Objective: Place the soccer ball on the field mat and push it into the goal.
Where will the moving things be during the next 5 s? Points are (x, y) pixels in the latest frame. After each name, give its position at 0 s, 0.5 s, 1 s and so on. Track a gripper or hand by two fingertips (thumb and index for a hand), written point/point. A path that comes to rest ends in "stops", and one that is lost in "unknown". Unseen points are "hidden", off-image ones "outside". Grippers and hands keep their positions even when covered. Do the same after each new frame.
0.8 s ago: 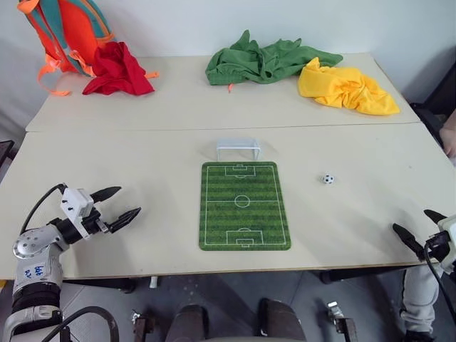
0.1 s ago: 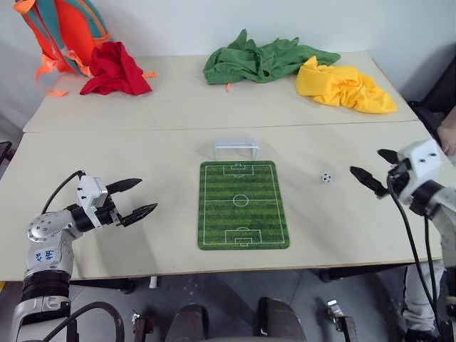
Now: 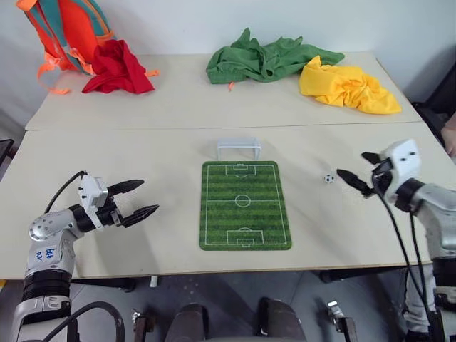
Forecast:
small soccer ball: (328, 179) (323, 176) (320, 173) (297, 173) (255, 208) (238, 233) (240, 233) (241, 233) (240, 233) (235, 196) (223, 146)
left gripper: (145, 181)/(159, 205) (149, 184)/(162, 211) (149, 181)/(163, 208) (156, 191)/(165, 220) (162, 202)/(166, 237) (163, 213)/(166, 251) (164, 214)/(168, 253) (167, 210)/(171, 249) (168, 208)/(171, 247) (169, 206)/(172, 244) (169, 191)/(174, 226)
right gripper: (336, 170)/(361, 154) (317, 182)/(336, 167) (311, 176)/(321, 167) (287, 177)/(291, 167) (246, 215)/(247, 203) (230, 240)/(229, 228) (230, 244)/(229, 224) (236, 241)/(235, 229) (242, 241)/(242, 238) (240, 199)/(239, 197) (263, 165)/(263, 162)
human hand: (447, 151)/(451, 157) (440, 148)/(445, 153) (434, 144)/(438, 150) (436, 147)/(440, 152) stops

